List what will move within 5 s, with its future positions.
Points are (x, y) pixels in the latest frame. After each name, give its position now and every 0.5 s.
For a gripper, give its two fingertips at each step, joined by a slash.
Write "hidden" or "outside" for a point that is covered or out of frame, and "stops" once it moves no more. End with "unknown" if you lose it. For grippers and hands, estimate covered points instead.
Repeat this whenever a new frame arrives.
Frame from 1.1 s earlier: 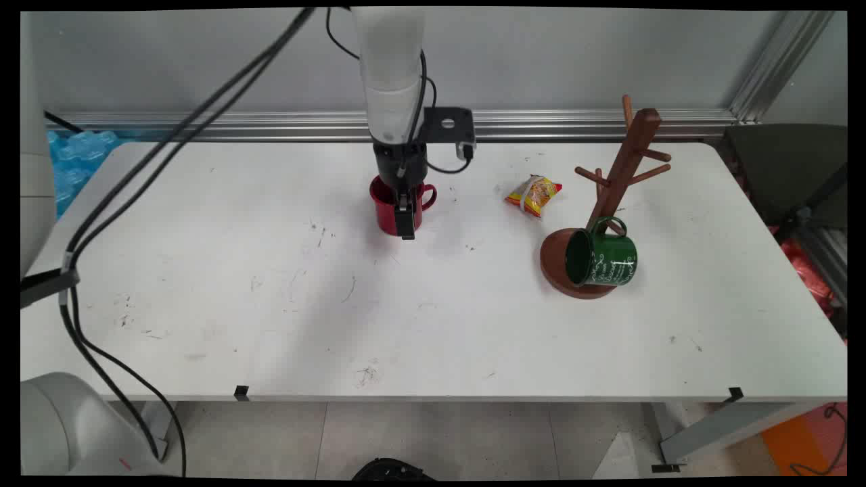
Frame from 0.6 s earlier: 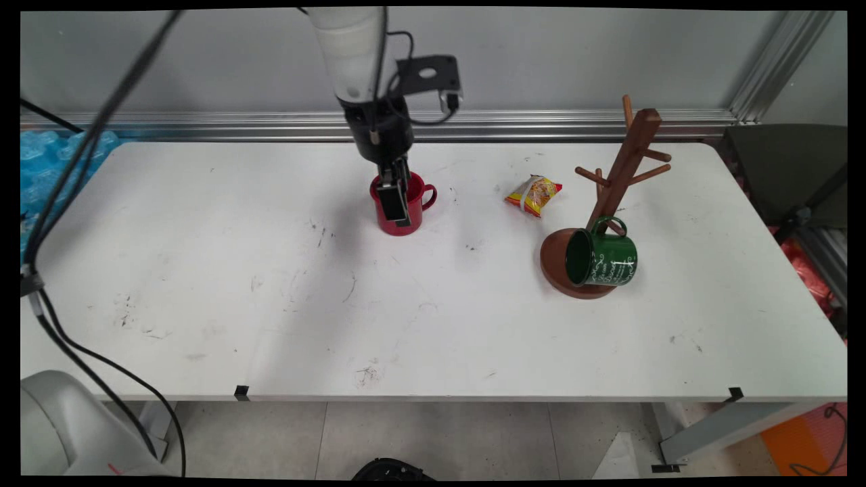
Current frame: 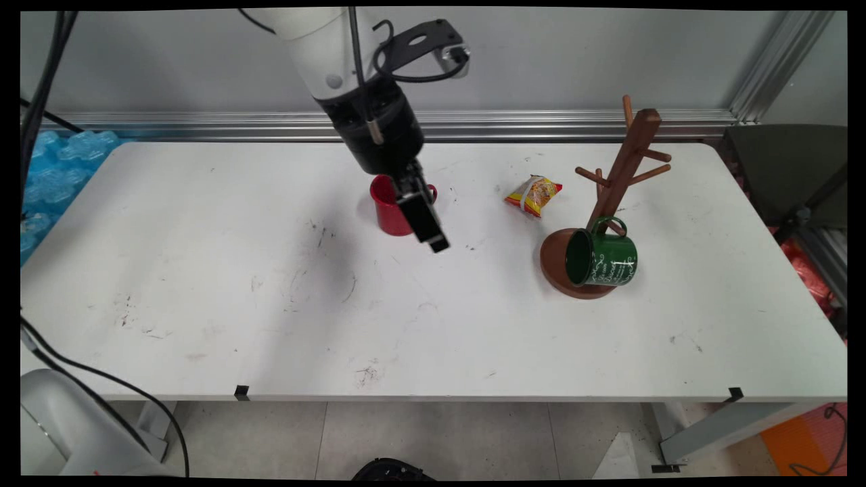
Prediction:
robot gripper: (441, 248)/(436, 198) (496, 263)/(484, 212) (538, 270)/(523, 222) (566, 272)/(551, 226) (589, 270)/(573, 226) (606, 269)/(589, 227) (610, 274)/(592, 232) (613, 274)/(597, 238) (614, 272)/(603, 249) (616, 271)/(608, 260) (614, 271)/(608, 261)

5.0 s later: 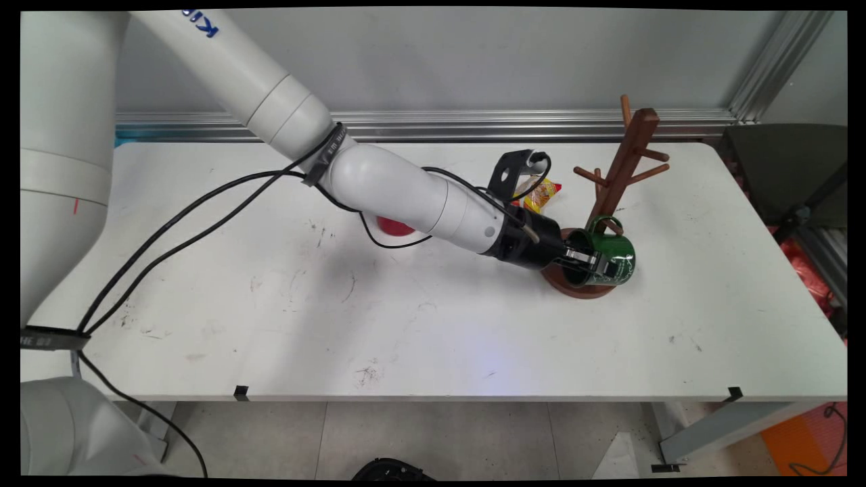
green mug: (601, 256) (605, 259) (615, 262) (625, 265) (630, 273) (617, 280) (581, 276) (529, 258) (470, 245) (415, 246) (393, 255)
robot gripper: (614, 271)/(608, 261) (619, 274)/(613, 265) (631, 277)/(624, 267) (642, 280)/(635, 271) (647, 288)/(641, 279) (634, 299)/(628, 289) (595, 300)/(591, 289) (536, 282)/(534, 273) (471, 268)/(470, 258) (410, 267)/(411, 257) (389, 276)/(390, 266)

